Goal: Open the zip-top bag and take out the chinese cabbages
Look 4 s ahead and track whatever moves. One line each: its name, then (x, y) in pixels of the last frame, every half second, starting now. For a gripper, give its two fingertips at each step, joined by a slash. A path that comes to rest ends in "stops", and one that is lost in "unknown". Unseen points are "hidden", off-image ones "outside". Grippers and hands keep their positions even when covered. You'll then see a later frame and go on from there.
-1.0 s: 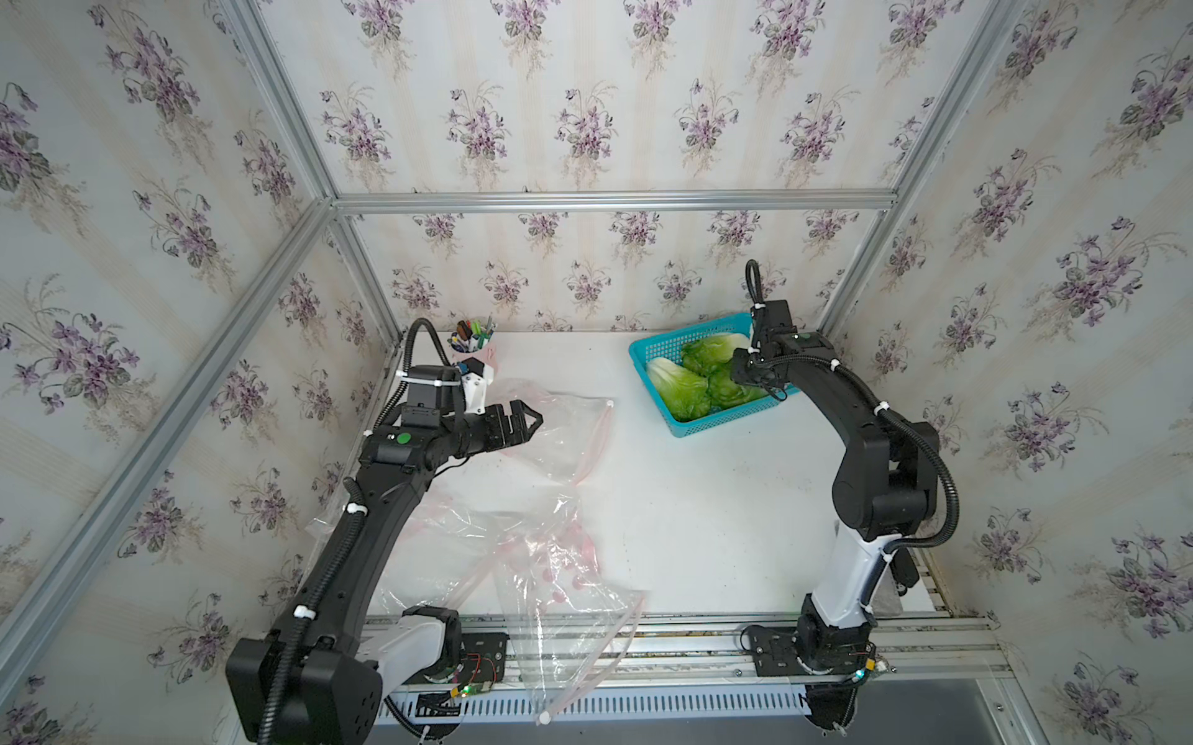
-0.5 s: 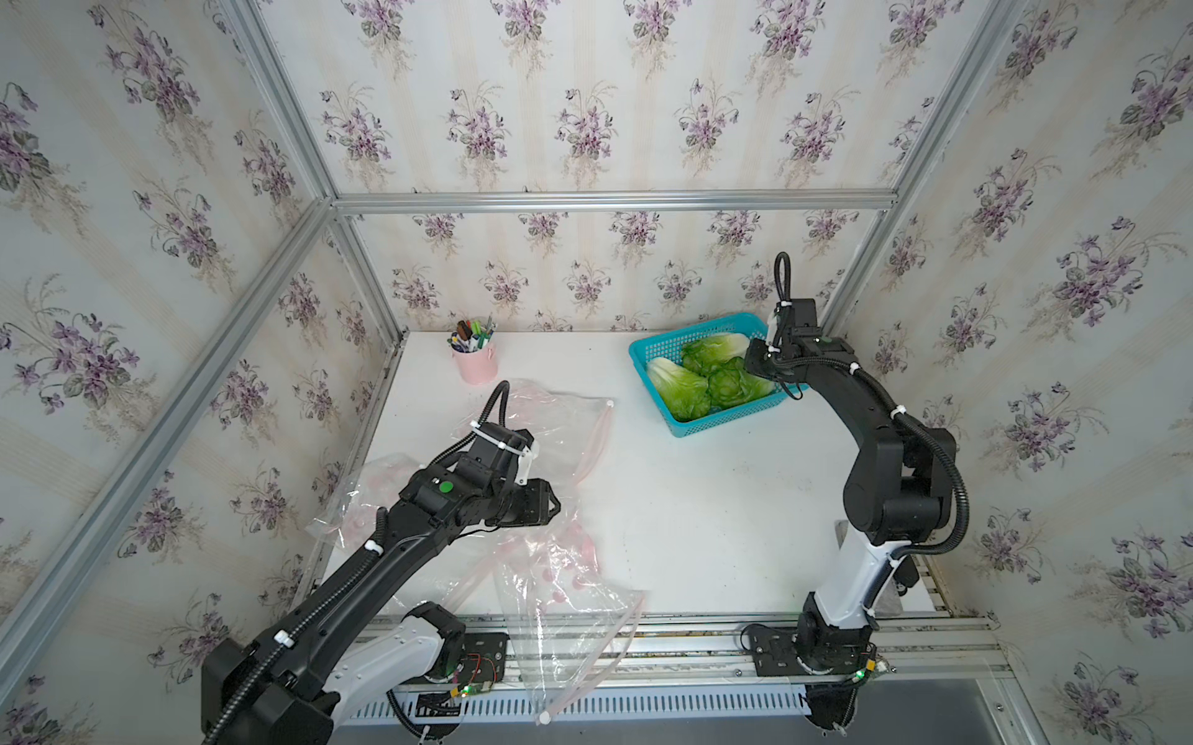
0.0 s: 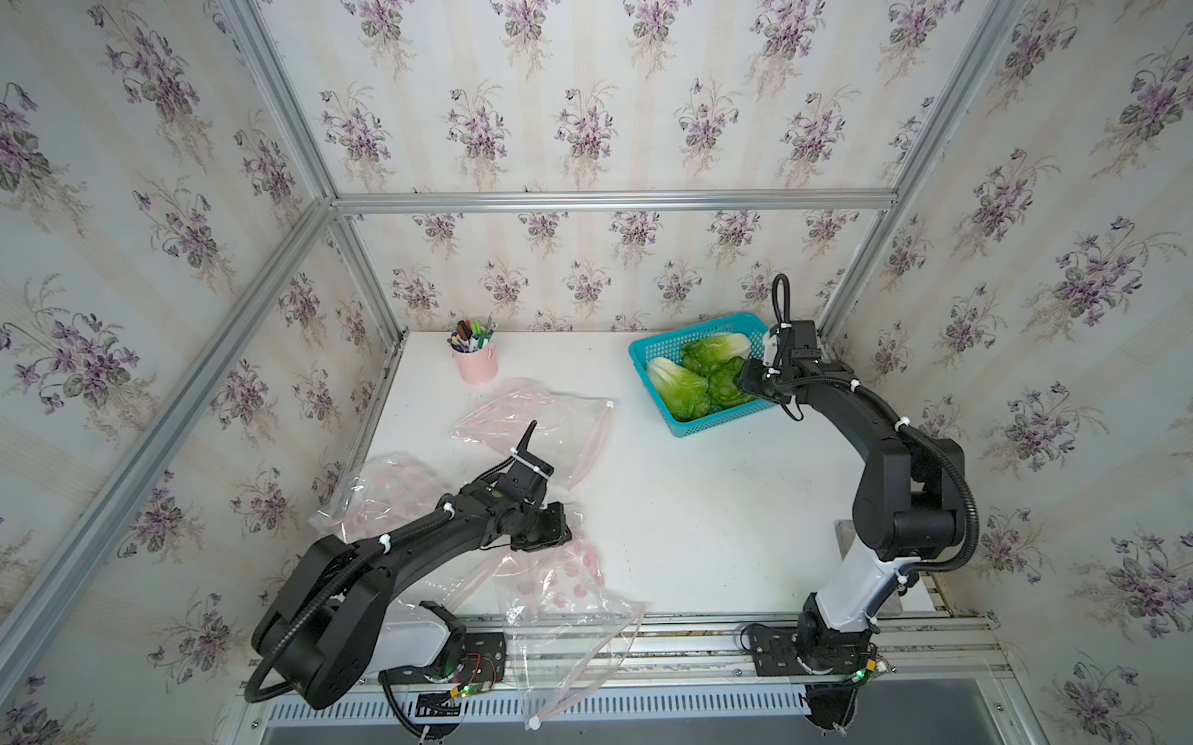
clear zip-top bag with pink dots: (565, 607) (592, 560) (611, 514) stops
clear pinkish zip-top bag: (542, 430) (545, 416) (550, 400) stops
robot's left gripper: (559, 541)/(571, 538) (588, 478)/(596, 474) (581, 372)/(620, 367) (496, 377)/(548, 382) (468, 375)/(514, 372) (445, 409)/(491, 401) (437, 422)/(485, 414) (452, 446)/(499, 444) (460, 430)/(505, 431)
robot's right gripper: (737, 380)/(755, 387) (737, 384)/(755, 391) (752, 359)/(769, 363) (740, 374)/(746, 376) (762, 353)/(784, 356) (751, 420)/(797, 418) (749, 422)/(793, 421) stops

